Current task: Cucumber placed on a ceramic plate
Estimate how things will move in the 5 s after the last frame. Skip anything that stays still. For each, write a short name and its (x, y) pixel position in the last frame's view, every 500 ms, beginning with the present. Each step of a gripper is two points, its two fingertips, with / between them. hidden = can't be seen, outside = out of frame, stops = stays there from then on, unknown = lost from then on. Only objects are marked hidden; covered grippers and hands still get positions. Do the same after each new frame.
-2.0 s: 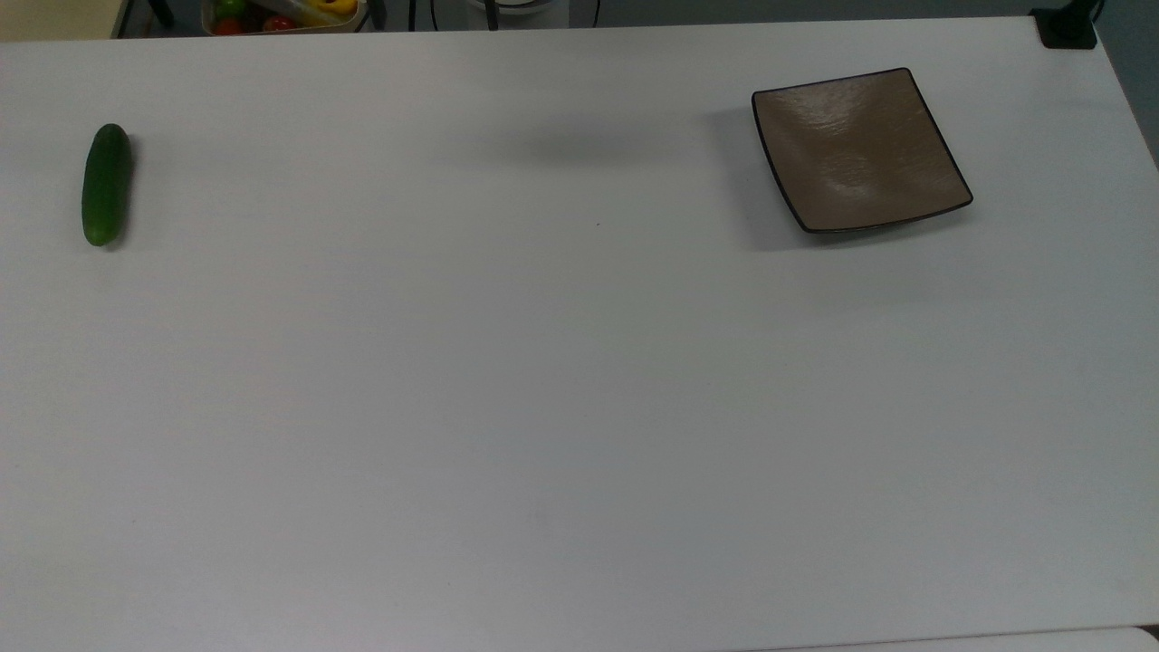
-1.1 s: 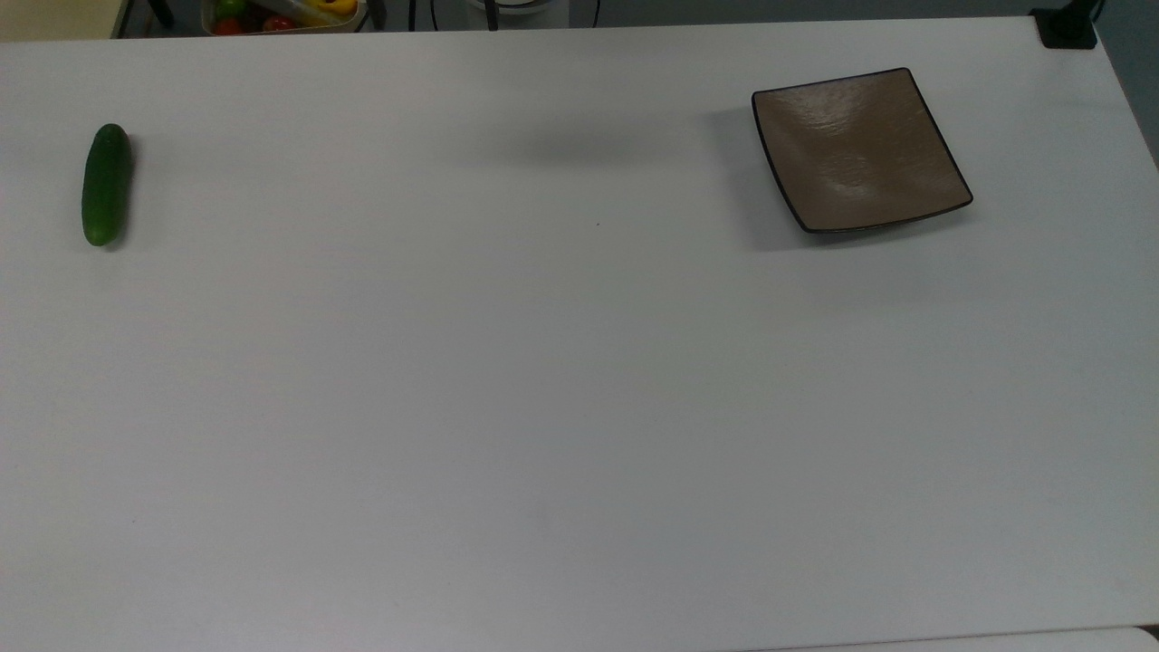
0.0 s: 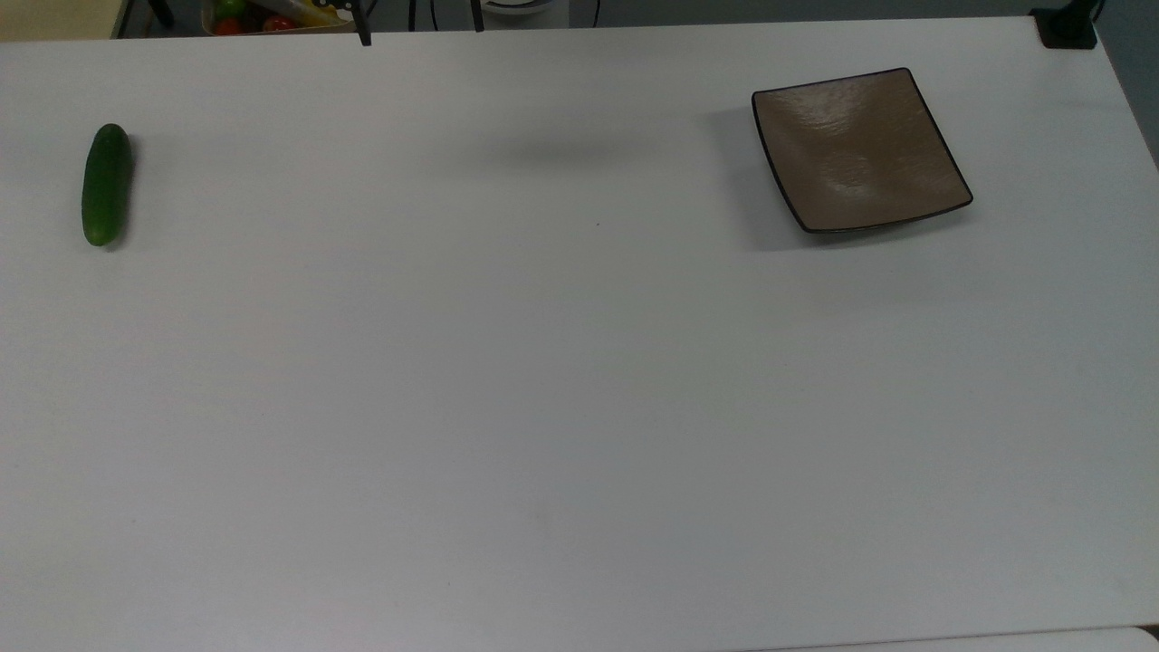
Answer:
green cucumber: (107, 185) (107, 185) (107, 185) (107, 185) (107, 185) (107, 185) (107, 185) (108, 185) (112, 172) (135, 133) (214, 77)
black two-finger gripper: (366, 43)/(478, 29) (302, 35)/(416, 27) (123, 59)/(237, 64) (23, 97)/(129, 115) (54, 153)/(147, 163) (50, 172)/(141, 180) (61, 181)/(144, 190) (79, 186)/(141, 193) (89, 172)/(137, 179) (113, 131)/(165, 138) (192, 79)/(247, 80)

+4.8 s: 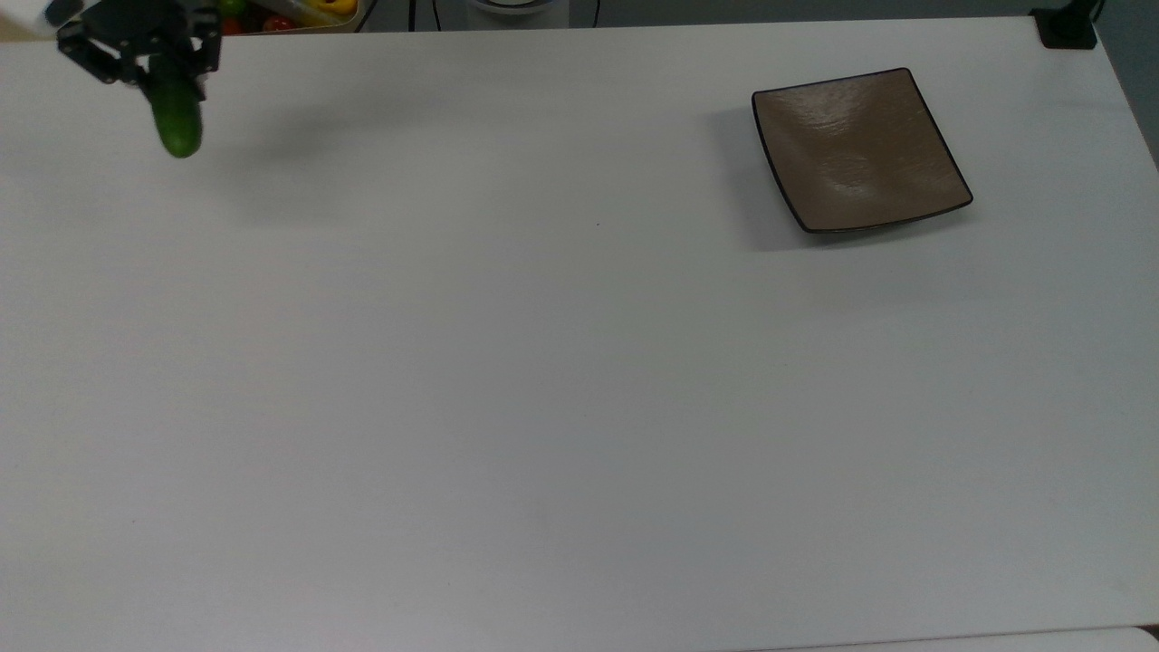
green cucumber: (168, 94) (310, 49) (506, 54) (713, 58) (839, 99) (863, 149) (859, 155) stops
black two-finger gripper: (147, 92)/(201, 98) (288, 57)/(344, 51) (480, 63)/(533, 52) (687, 65)/(736, 50) (813, 103)/(859, 88) (835, 150)/(885, 138) (816, 141)/(893, 138) (785, 101)/(876, 100) (687, 15)/(790, 20) outside (408, 2)/(522, 5)

